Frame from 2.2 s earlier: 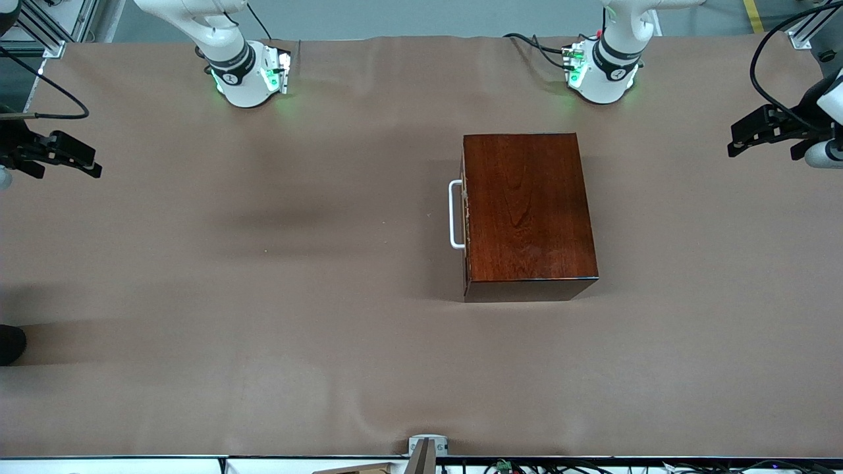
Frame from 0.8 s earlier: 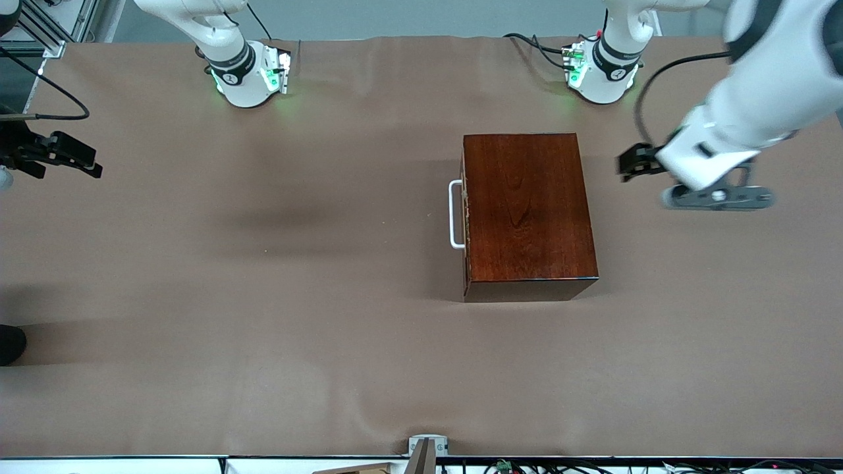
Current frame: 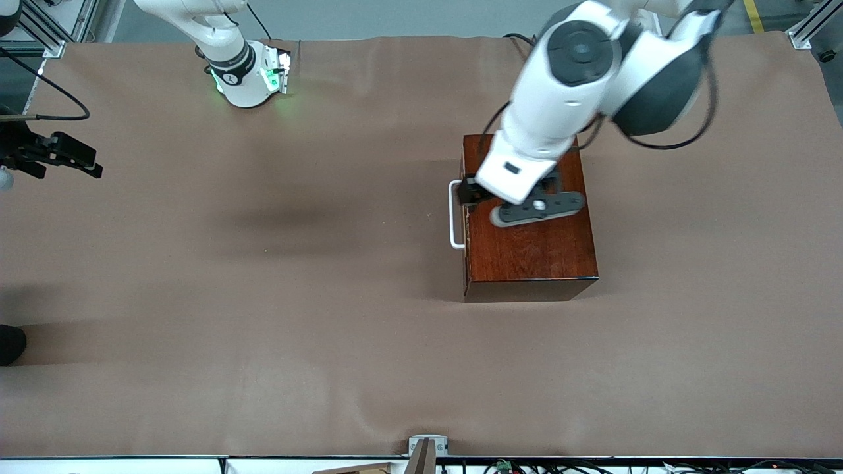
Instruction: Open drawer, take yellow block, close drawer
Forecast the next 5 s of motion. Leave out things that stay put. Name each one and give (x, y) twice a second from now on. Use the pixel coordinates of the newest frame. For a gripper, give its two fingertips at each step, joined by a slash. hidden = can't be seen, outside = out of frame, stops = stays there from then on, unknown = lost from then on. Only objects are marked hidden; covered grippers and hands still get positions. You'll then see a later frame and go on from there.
wooden drawer with white handle: (514, 216) (514, 216) (514, 216) (514, 216) (514, 216) (508, 216) (496, 217) (488, 217) (482, 217) (460, 218) (448, 219)
yellow block: hidden hidden hidden hidden hidden hidden (468, 244) (463, 244) (457, 245) (434, 246) (422, 246)
robot's left gripper: (472, 208)/(519, 200) (408, 224)/(451, 215) (393, 230)/(433, 222) (418, 224)/(455, 216) (419, 224)/(455, 217) (417, 220)/(452, 213) (398, 219)/(434, 214) (388, 222)/(424, 217) (387, 222)/(423, 217) (352, 218)/(389, 218) (341, 214)/(379, 215)

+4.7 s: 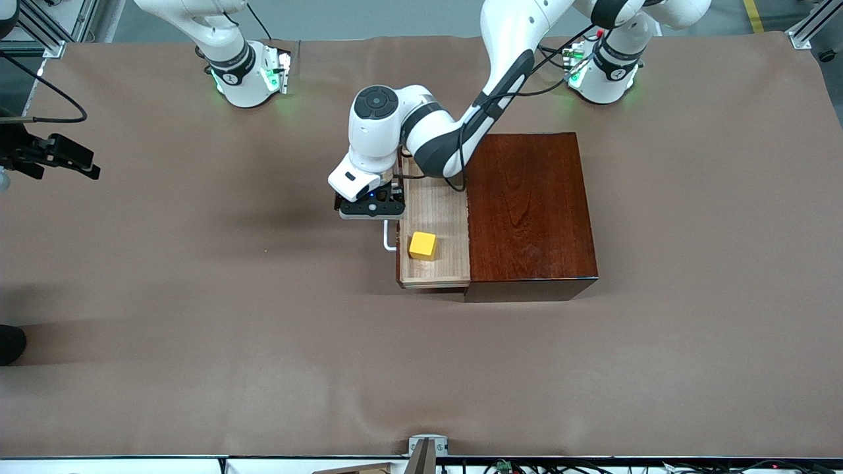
robot's left gripper: (348, 217)/(386, 217) (338, 212)/(376, 214) (334, 214)/(376, 215) (444, 261)/(490, 251) (577, 271)/(625, 262) (702, 220)/(754, 214) (714, 188)/(768, 183) (718, 175)/(773, 177) (727, 174)/(784, 175) stops
robot's right gripper: (43, 174)/(96, 174) (44, 174)/(96, 174) (43, 174)/(95, 175) (71, 175)/(122, 178) (218, 164)/(254, 187) (349, 170)/(358, 210) (401, 193)/(399, 232) (411, 213)/(409, 251) (421, 222)/(420, 258) (424, 225)/(422, 260) (427, 234)/(427, 255)

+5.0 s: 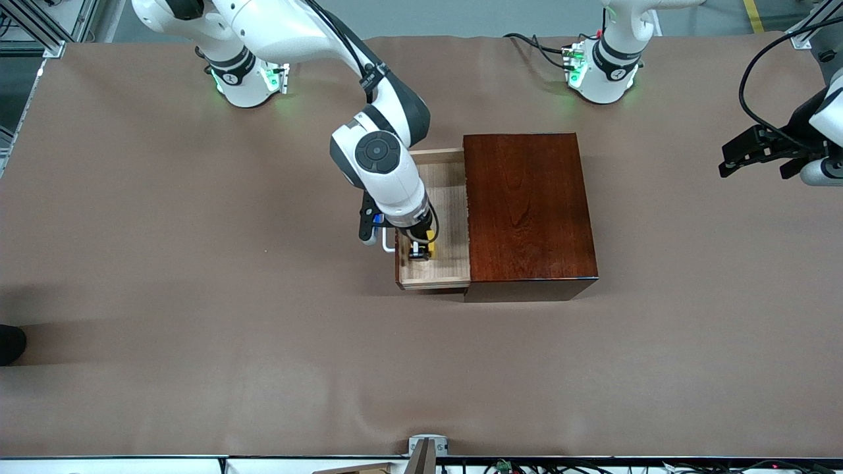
yellow block: (421, 244) (410, 210) (312, 206) (211, 220) (159, 233) (197, 241) (241, 246) stops
robot's left gripper: (723, 173)/(780, 174) (725, 173)/(781, 174) (725, 175)/(781, 176) (727, 175)/(783, 176) (723, 177)/(779, 177) (630, 197)/(680, 189) (502, 204)/(544, 184) (432, 219)/(461, 190) (399, 229)/(413, 194) (383, 232)/(381, 196) (380, 236)/(379, 202)
robot's right gripper: (427, 234)/(427, 255) (415, 199)/(416, 223) (307, 193)/(320, 216) (189, 196)/(210, 208) (136, 228)/(157, 233) (186, 232)/(206, 234) (230, 241)/(249, 242) (227, 240)/(255, 242) (172, 225)/(208, 229) (76, 187)/(118, 194) (32, 164)/(80, 170)

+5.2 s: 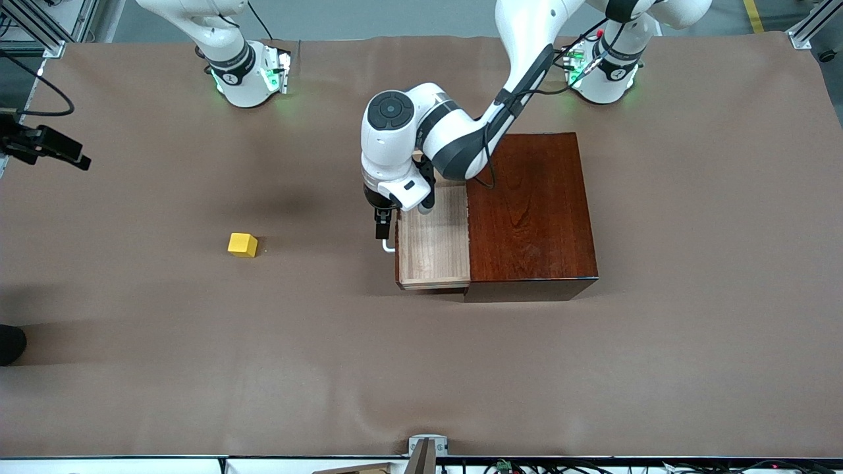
wooden drawer with white handle: (448, 219) (450, 219) (457, 219) (481, 217) (513, 216) stops
robot's left gripper: (381, 235)/(381, 201) (390, 228)/(391, 194) (399, 227)/(399, 192) (421, 228)/(418, 192) (458, 229)/(451, 193) (463, 228)/(456, 192) (452, 223)/(447, 186) (473, 246)/(471, 207) (554, 298)/(552, 253) (671, 310)/(672, 262) (753, 273)/(767, 229)

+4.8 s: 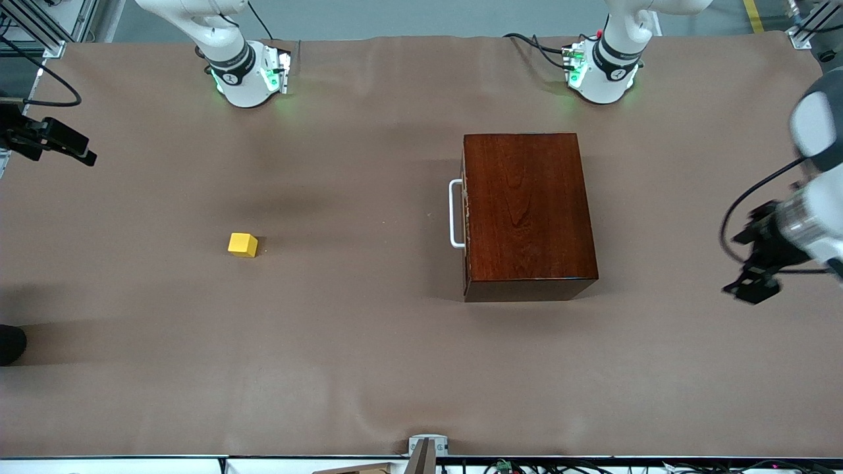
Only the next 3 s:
robot's left gripper: (728, 292)/(735, 245) (764, 240)/(791, 204) (782, 195)/(824, 173) (767, 183)/(817, 170) (739, 154)/(797, 156) (726, 152)/(783, 156) (715, 155)/(772, 158)

